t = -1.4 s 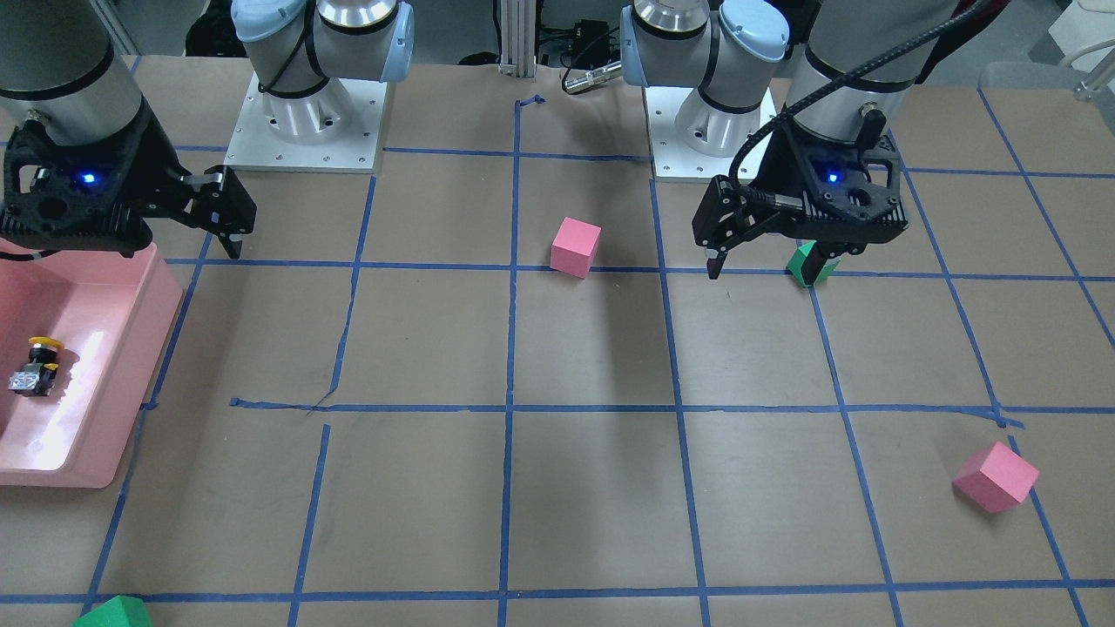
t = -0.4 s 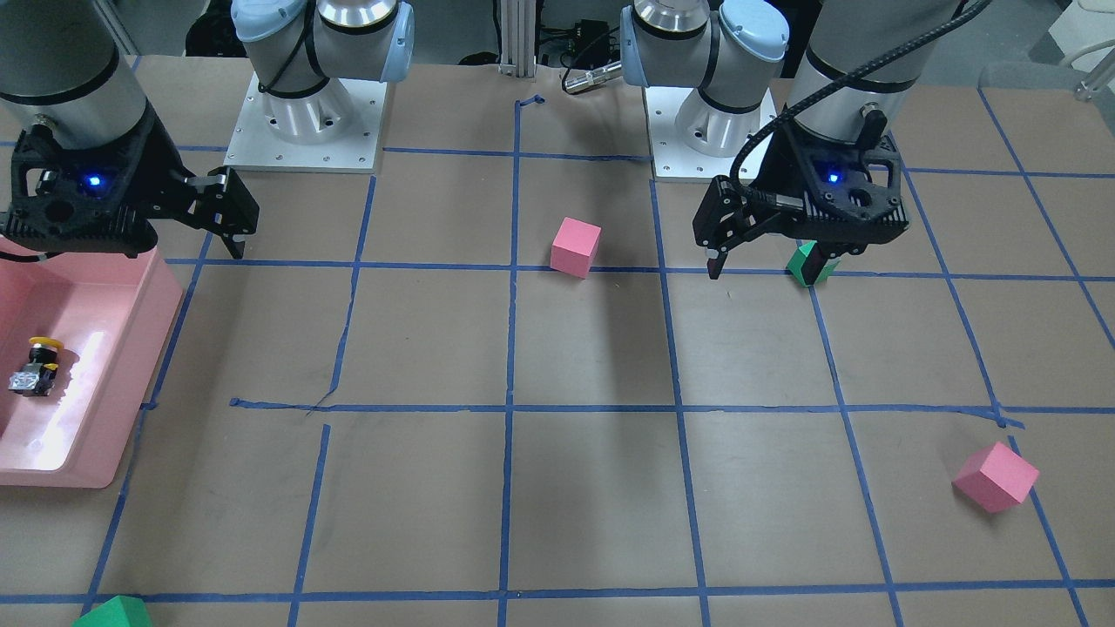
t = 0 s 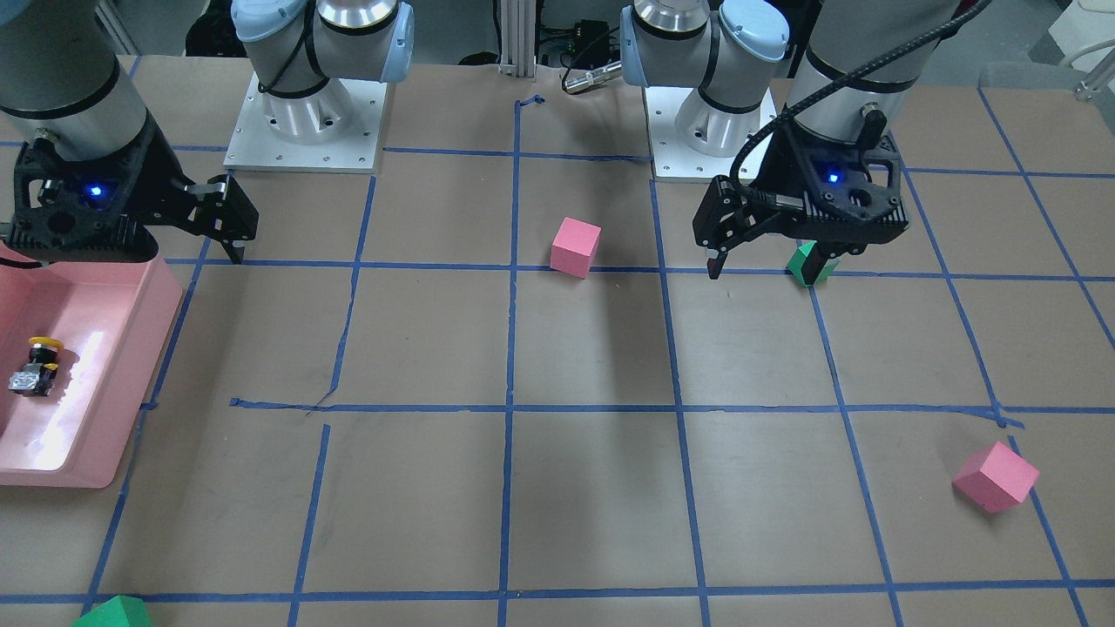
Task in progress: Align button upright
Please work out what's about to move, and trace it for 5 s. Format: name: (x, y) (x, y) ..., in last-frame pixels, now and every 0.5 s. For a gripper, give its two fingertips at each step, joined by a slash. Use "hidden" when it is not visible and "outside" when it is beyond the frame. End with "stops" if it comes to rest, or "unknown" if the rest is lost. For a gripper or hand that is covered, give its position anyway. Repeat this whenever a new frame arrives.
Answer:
yellow-capped push button: (37, 367) (37, 367) (37, 367) (37, 367) (37, 367) (37, 367) (37, 367) (31, 369) (17, 374) (13, 381) (66, 402)
robot's right gripper: (237, 256)/(143, 254) (197, 269)/(100, 263) (38, 313)/outside (7, 344)/outside (55, 361)/outside (75, 363)/(10, 351) (76, 357)/(10, 352) (88, 360)/(26, 356) (60, 364)/(36, 362) (30, 367)/(6, 363) (53, 370)/(27, 365)

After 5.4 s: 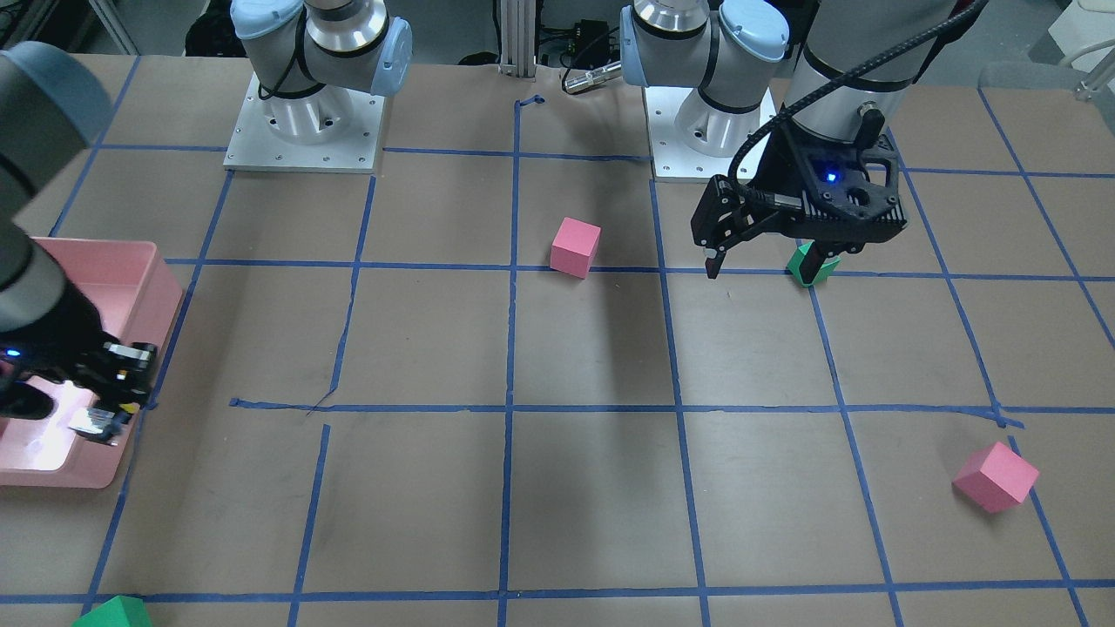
yellow-capped push button: (106, 418) (256, 438) (406, 457) (496, 474) (522, 474) (527, 467) stops
robot's left gripper: (798, 278)/(713, 274) (799, 278)/(713, 274) (799, 277)/(713, 274) (800, 276)/(714, 272) (800, 275)/(714, 271) (800, 275)/(714, 271) (800, 275)/(714, 271) (790, 274)/(705, 270) (745, 285)/(665, 281) (663, 314)/(588, 310) (628, 334)/(558, 330)
robot's right gripper: (149, 397)/(120, 395) (303, 430)/(274, 434) (426, 434)/(401, 440) (510, 450)/(487, 457) (545, 457)/(522, 465) (541, 449)/(515, 457) (559, 434)/(494, 455) (473, 397)/(396, 412) (372, 304)/(287, 312) (342, 233)/(255, 241) (325, 256)/(234, 264)

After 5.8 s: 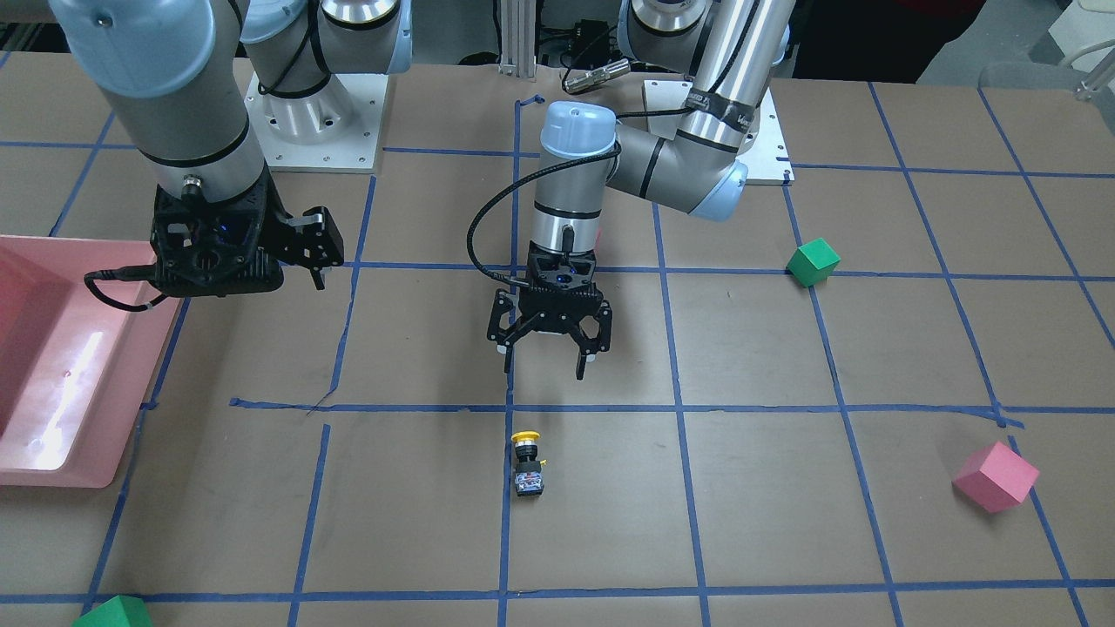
yellow-capped push button: (528, 465) (528, 465) (528, 465) (528, 465) (528, 465) (529, 465) (529, 465) (528, 466) (526, 467) (517, 443) (509, 419)
robot's left gripper: (576, 377)/(510, 371) (574, 402)/(509, 401) (564, 417)/(503, 419) (555, 432)/(494, 431) (551, 440)/(493, 437) (540, 444)/(506, 442) (539, 448)/(510, 447) (535, 453)/(503, 451) (537, 439)/(505, 438) (523, 409)/(494, 413) (513, 389)/(487, 396)

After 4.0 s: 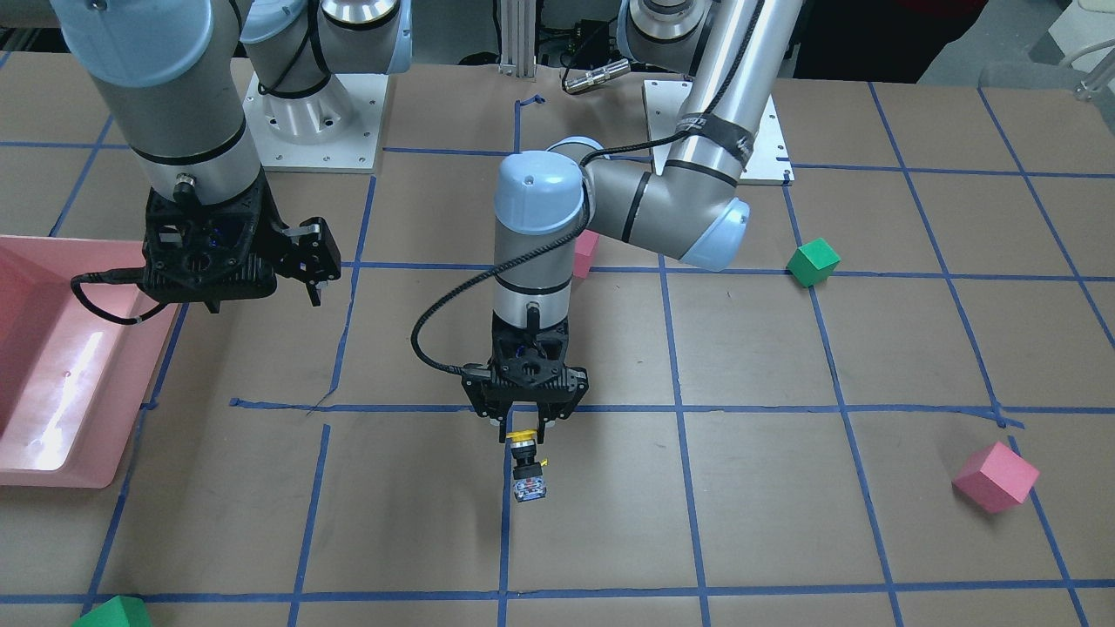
yellow-capped push button: (526, 467) (517, 442) (509, 419) (507, 408) (505, 398) stops
robot's left gripper: (537, 438)/(505, 438) (522, 409)/(493, 413) (513, 389)/(486, 396) (513, 393)/(488, 402) (516, 379)/(492, 390) (509, 369)/(485, 382) (524, 368)/(479, 397) (582, 349)/(517, 371) (672, 290)/(594, 293) (777, 299)/(693, 292) (787, 268)/(706, 266)
robot's right gripper: (315, 298)/(223, 305) (317, 302)/(226, 310) (314, 295)/(222, 301) (328, 286)/(239, 295) (332, 285)/(245, 294) stops

